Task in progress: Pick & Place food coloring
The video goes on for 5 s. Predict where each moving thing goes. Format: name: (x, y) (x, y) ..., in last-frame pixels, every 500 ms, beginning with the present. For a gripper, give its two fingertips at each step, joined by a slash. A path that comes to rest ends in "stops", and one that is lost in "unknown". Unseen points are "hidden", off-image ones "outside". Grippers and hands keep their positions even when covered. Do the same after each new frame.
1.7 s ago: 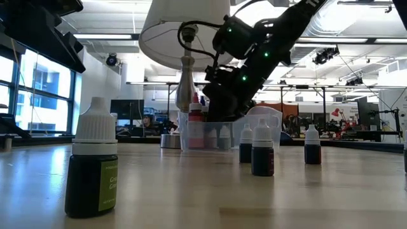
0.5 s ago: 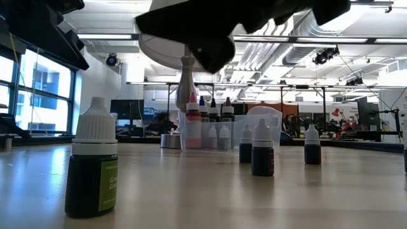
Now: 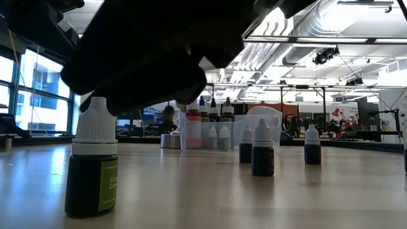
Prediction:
small green-label dropper bottle: (92, 159) (98, 157) (117, 97) (178, 80) (196, 100) (200, 126) (202, 137) stops
robot's left gripper: (87, 64)/(78, 57) (86, 64)/(78, 57) (86, 64)/(78, 57) (86, 64)/(78, 57) (85, 65)/(76, 58) (88, 62)/(79, 55) (88, 62)/(79, 54) (121, 45)/(118, 36) (197, 76)/(198, 68) (245, 115)/(250, 112) (246, 118)/(251, 115)
robot's right gripper: (66, 85)/(82, 111) (61, 139)/(75, 148) (77, 103)/(81, 109) (185, 70)/(187, 69) (192, 111)/(194, 111) (198, 127)/(201, 126) (193, 119)/(198, 119) (232, 21)/(232, 28) (271, 42)/(268, 49) (268, 47)/(266, 53) (267, 43)/(264, 50)

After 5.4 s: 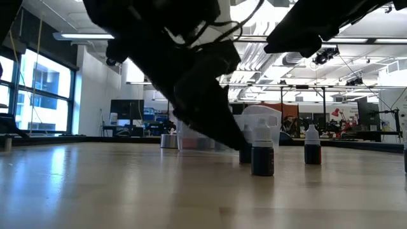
small dark dropper bottle: (247, 144) (247, 144) (247, 144) (231, 119) (216, 104) (209, 122) (212, 125) (217, 133) (222, 141) (226, 147) (226, 147)
robot's left gripper: (241, 146)/(246, 146) (252, 135)/(257, 133) (252, 134)/(253, 134) (232, 62)/(233, 60) (226, 90)/(227, 89) (217, 108)/(218, 108) (216, 113)/(217, 113) (216, 127)/(217, 126) (214, 128)/(218, 127) (224, 121)/(228, 120) (195, 39)/(196, 34)
robot's right gripper: (267, 41)/(264, 49) (267, 41)/(264, 49) (267, 41)/(264, 49) (268, 40)/(265, 49) (269, 41)/(266, 49) (270, 42)/(266, 50) (270, 42)/(266, 50) (270, 42)/(266, 50) (270, 42)/(266, 50) (270, 42)/(266, 50) (298, 78)/(292, 85)

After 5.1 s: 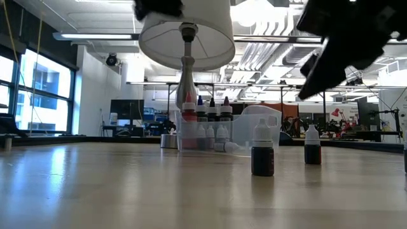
small dark dropper bottle: (226, 147) (226, 147) (226, 147) (226, 147) (227, 143) (230, 141) (235, 144) (241, 146) stops
small red-label dropper bottle: (312, 145) (312, 145) (299, 137) (217, 66) (226, 108) (233, 133) (234, 135) stops
small maroon-label dropper bottle: (263, 148) (263, 148) (263, 148) (263, 148) (263, 148) (263, 148) (263, 148) (263, 148) (261, 148) (258, 147) (230, 96)
robot's left gripper: (183, 16)/(183, 9) outside outside outside outside outside outside stops
robot's right gripper: (307, 89)/(299, 96) (308, 138)/(300, 140) (298, 138)/(295, 139) (216, 61)/(217, 64) (234, 128)/(236, 128) (230, 130)/(234, 130) (234, 109)/(238, 111) (251, 55)/(245, 65) (250, 122)/(240, 129) (243, 140)/(239, 142) (223, 83)/(224, 84)

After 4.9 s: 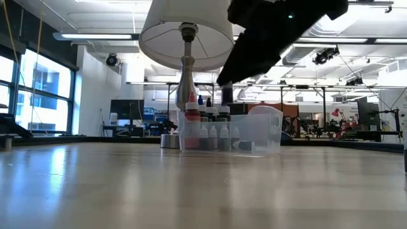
small maroon-label dropper bottle: (227, 90) (243, 119) (242, 134) (247, 141) (251, 145) stops
small white-capped dropper bottle: (406, 150) (406, 150) (406, 150) (406, 150) (406, 150) (406, 150) (375, 141) (295, 118) (247, 113) (247, 136) (250, 136)
robot's right gripper: (218, 83)/(218, 84) (236, 116)/(237, 116) (236, 120)/(239, 120) (239, 97)/(240, 98) (388, 74)/(374, 84) outside/(398, 143) outside/(403, 165) (231, 76)/(232, 79) (244, 124)/(245, 124) (246, 144)/(247, 144) (245, 124)/(246, 124)

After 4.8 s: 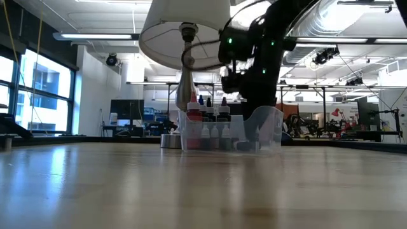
small green-label dropper bottle: (205, 137) (206, 137) (206, 137) (206, 137) (206, 137) (206, 137) (209, 137) (215, 137) (220, 137) stops
small dark dropper bottle: (244, 146) (244, 146) (244, 146) (244, 146) (244, 146) (244, 146) (246, 146) (251, 146) (254, 146) stops
small red-label dropper bottle: (235, 137) (235, 137) (236, 137) (236, 137) (236, 137) (236, 137) (238, 137) (243, 137) (247, 137) stops
small maroon-label dropper bottle: (251, 145) (251, 145) (251, 145) (251, 145) (251, 145) (251, 145) (253, 145) (259, 145) (263, 145) stops
small white-capped dropper bottle: hidden hidden hidden hidden hidden hidden (307, 90) (286, 120) (274, 138) (277, 139) (277, 139)
clear plastic bin: (231, 132) (231, 132) (231, 132) (231, 132) (231, 132) (231, 132) (234, 132) (240, 132) (244, 132) stops
robot's right gripper: (249, 138)/(249, 138) (244, 132)/(245, 131) (251, 78)/(251, 82) outside/(395, 80) outside outside (258, 77)/(257, 79) (261, 124)/(262, 125) (263, 134)/(263, 134) (290, 67)/(289, 71) outside

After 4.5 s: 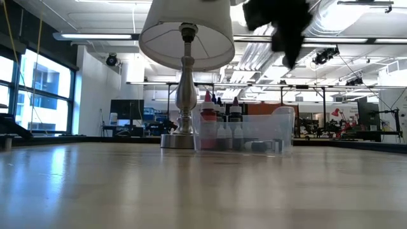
small white-capped dropper bottle: hidden hidden hidden hidden hidden (283, 81) (270, 122) (268, 136) stops
robot's right gripper: (290, 67)/(289, 71) outside outside outside outside (282, 90)/(280, 91) (271, 134)/(270, 134) (267, 143)/(266, 142) (285, 102)/(282, 103) (359, 47)/(340, 60) outside

